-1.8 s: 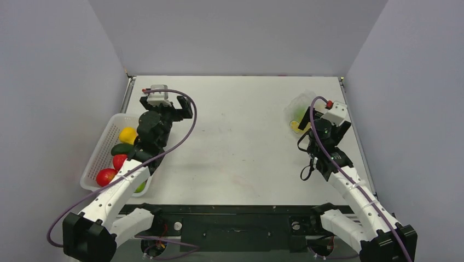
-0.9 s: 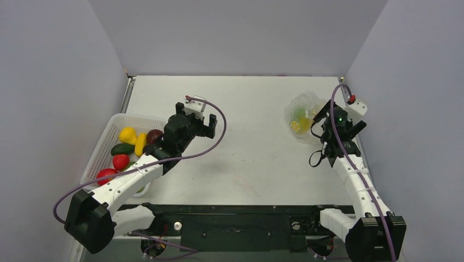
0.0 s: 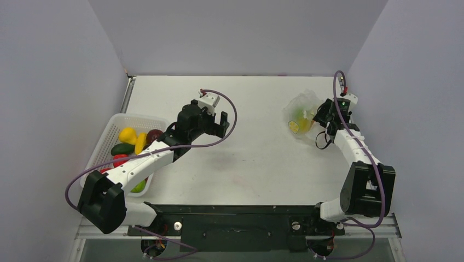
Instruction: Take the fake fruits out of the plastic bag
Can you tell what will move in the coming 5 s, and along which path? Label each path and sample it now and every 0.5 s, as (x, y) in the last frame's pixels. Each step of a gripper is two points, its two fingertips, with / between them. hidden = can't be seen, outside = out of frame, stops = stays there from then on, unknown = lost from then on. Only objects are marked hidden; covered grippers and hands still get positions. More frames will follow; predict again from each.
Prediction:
translucent plastic bag with lemon print: (304, 116) (287, 124) (251, 143) (244, 152) (244, 153) (245, 154) (246, 155) (249, 157) (250, 157) (250, 156) (252, 154)
green fake fruit: (298, 114) hidden hidden (232, 145) hidden hidden hidden hidden hidden (241, 148) (242, 147)
yellow fake fruit: (303, 125) (285, 128) (239, 149) (231, 160) (231, 161) (232, 162) (235, 164) (240, 165) (241, 165) stops
red fake fruit: (313, 122) hidden hidden hidden hidden hidden hidden hidden hidden (251, 150) (253, 150)
robot's left gripper: (209, 115)/(229, 124) (214, 117)/(232, 126) (219, 123)/(237, 132) (218, 120)/(236, 128) (228, 129)/(243, 138) (232, 135)/(241, 141) (240, 142)/(240, 143) (243, 142)/(244, 143) (247, 146)/(248, 147) (241, 139)/(242, 140) (232, 131)/(233, 132)
robot's right gripper: (319, 117)/(329, 123) (293, 131)/(297, 133) (255, 152)/(260, 152) (248, 163)/(256, 161) (253, 151)/(266, 150) (255, 150)/(268, 150) (255, 148)/(268, 149) (256, 141)/(270, 144) (252, 145)/(262, 147) (258, 142)/(260, 143) (273, 142)/(274, 142)

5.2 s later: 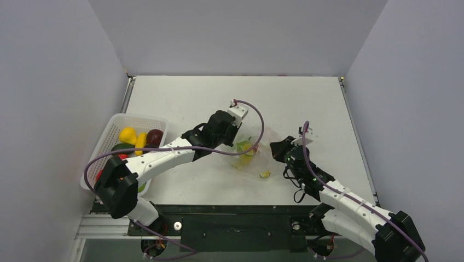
translucent plastic bag with lemon print: (254, 153) (253, 154) (249, 157) (246, 158) (246, 159) (247, 156) (245, 156) (244, 160) (241, 159) (240, 158) (248, 151)
green fake fruit: (243, 147) (241, 148) (235, 152) (230, 155) (230, 156) (232, 154) (231, 157) (229, 160) stops
yellow fake fruit: (243, 161) (239, 165) (235, 168) (234, 171) (235, 171) (241, 167) (240, 167) (238, 171) stops
red fake fruit: (254, 150) (253, 153) hidden hidden hidden (251, 153) (251, 155) (250, 159) (248, 157) stops
robot's left gripper: (233, 132)/(235, 133) (232, 125)/(240, 131) (235, 131)/(244, 139) (238, 137)/(246, 145) (239, 140)/(240, 141) (226, 126)/(227, 127) (232, 127)/(233, 127) (229, 131)/(230, 132) (228, 129)/(229, 130) (226, 128)/(227, 129) (219, 124)/(220, 125)
robot's right gripper: (272, 143)/(273, 144) (264, 147)/(265, 147) (252, 151)/(253, 151) (253, 150)/(254, 150) (258, 148)/(259, 148) (275, 146)/(277, 146) (272, 145)/(276, 145) (257, 148)/(274, 144) (253, 145)/(270, 139) (253, 147)/(263, 144) (278, 137)/(279, 137)

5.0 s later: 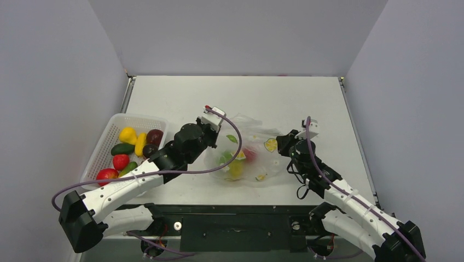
translucent plastic bag with lemon print: (248, 151) (246, 155) (241, 159) (241, 161) (239, 159) (241, 155) (241, 155) (242, 156) (247, 155) (257, 140) (251, 142)
green fake fruit: (227, 159) (228, 161) (225, 163) (223, 163) (224, 164) (226, 166) (226, 166) (227, 166) (233, 165) (244, 152) (248, 135)
yellow fake fruit: (235, 169) (237, 172) (234, 174) (233, 176) (233, 176) (235, 177) (235, 177) (236, 178) (242, 179) (248, 163) (253, 150)
red fake fruit: (249, 155) (250, 155) (247, 156) (246, 157) (245, 157) (246, 157) (246, 157) (247, 158) (255, 163) (265, 161) hidden
robot's left gripper: (219, 124)/(220, 125) (208, 115)/(229, 131) (228, 124)/(241, 143) (228, 127)/(240, 140) (223, 123)/(225, 124) (222, 123)/(224, 125) (223, 124)/(225, 125) (222, 124)/(223, 125) (222, 122)/(223, 123) (239, 91)/(240, 92) (236, 108)/(237, 108)
robot's right gripper: (278, 137)/(279, 137) (273, 142)/(275, 143) (269, 143)/(271, 143) (267, 144)/(268, 144) (272, 144)/(273, 145) (257, 139)/(271, 138) (243, 128)/(259, 120) (268, 119)/(270, 119) (284, 129)/(285, 129) (290, 108)/(292, 108) (258, 146)/(261, 144)

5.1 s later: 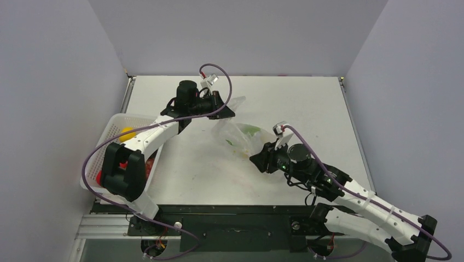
translucent plastic bag with lemon print: (250, 143) (252, 143) (251, 145) (250, 147) (252, 145) (252, 145) (250, 148) (247, 152) (243, 156) (240, 158) (242, 159)
yellow fake fruit: (254, 147) (254, 147) (254, 148) (254, 148) (254, 148) (254, 148) (254, 148) (253, 149) (252, 150) (251, 151) (251, 156)
robot's left gripper: (234, 114)/(235, 114) (221, 107)/(233, 110) (193, 134)/(207, 136) (217, 162)/(226, 158) (226, 156)/(236, 152) (234, 154)/(239, 152) (238, 152)/(240, 151) (229, 152)/(238, 149) (231, 156)/(239, 154) (230, 159)/(233, 158) (225, 160)/(235, 157)
robot's right gripper: (250, 157)/(256, 155) (232, 177)/(244, 166) (224, 186)/(235, 174) (220, 195)/(230, 184) (220, 183)/(231, 173) (219, 180)/(228, 171) (242, 149)/(257, 144) (246, 150)/(258, 146) (239, 162)/(240, 161) (244, 157)/(245, 156) (242, 161)/(243, 160)

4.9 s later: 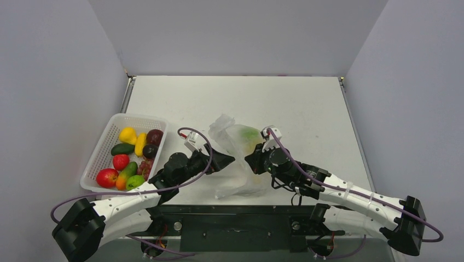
translucent plastic bag with lemon print: (241, 158) (242, 166) (235, 171) (235, 172) (234, 173) (231, 174) (226, 174) (231, 170) (244, 150) (238, 159) (237, 159)
green fake fruit: (249, 135) (246, 139) (241, 147) (240, 146) (239, 146) (237, 146) (233, 148) (233, 148) (236, 145) stops
yellow fake fruit: (251, 151) (251, 176) (245, 189) (243, 192) (241, 194) (238, 193) (233, 193) (235, 185) (237, 157) (236, 163) (233, 165)
robot's left gripper: (225, 160)/(234, 158) (230, 156)/(234, 155) (228, 156)/(229, 156) (221, 160)/(227, 161) (214, 165)/(219, 165) (217, 166)/(221, 165) (217, 163)/(217, 163) (217, 164)/(218, 164) (213, 160)/(215, 161) (220, 147)/(229, 147) (226, 146)/(227, 146)
robot's right gripper: (245, 158)/(246, 158) (236, 168)/(238, 167) (231, 171)/(238, 166) (226, 168)/(227, 167) (227, 165)/(233, 162) (219, 171)/(225, 167) (217, 172)/(224, 168) (219, 169)/(220, 169) (245, 148)/(246, 147) (230, 161)/(231, 160) (231, 156)/(232, 156)

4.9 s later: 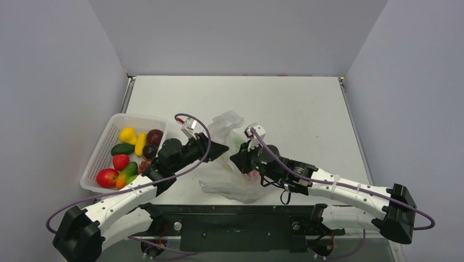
translucent plastic bag with lemon print: (236, 159) (240, 159) (249, 146) (252, 104) (237, 121) (239, 122) (238, 123) (232, 119) (231, 121) stops
green fake fruit: (239, 145) (236, 147) (247, 140) (248, 100) (227, 124) stops
yellow fake fruit: (233, 165) (233, 166) (248, 160) (253, 125) (233, 147) (233, 145) (233, 145) (232, 145) (228, 145) (225, 145) (223, 145)
red fake fruit: (252, 174) (253, 173) (257, 169) (263, 128) (250, 148) (252, 148) (252, 148) (249, 145) (246, 141) (242, 137) (240, 135)
robot's left gripper: (225, 147)/(228, 147) (223, 146)/(224, 146) (207, 143)/(207, 143) (212, 119)/(212, 119) (211, 144)/(216, 142) (194, 109)/(213, 116) (209, 110)/(228, 124) (203, 109)/(204, 109) (204, 111)/(204, 110) (205, 110)/(206, 110) (211, 117)/(211, 117)
robot's right gripper: (230, 157)/(232, 157) (240, 150)/(242, 150) (287, 112)/(288, 112) (288, 63)/(289, 63) (260, 104)/(276, 102) (246, 100)/(266, 98) (225, 100)/(240, 93) (240, 90)/(242, 89) (265, 108)/(266, 108) (262, 115)/(279, 122) (243, 125)/(265, 133)

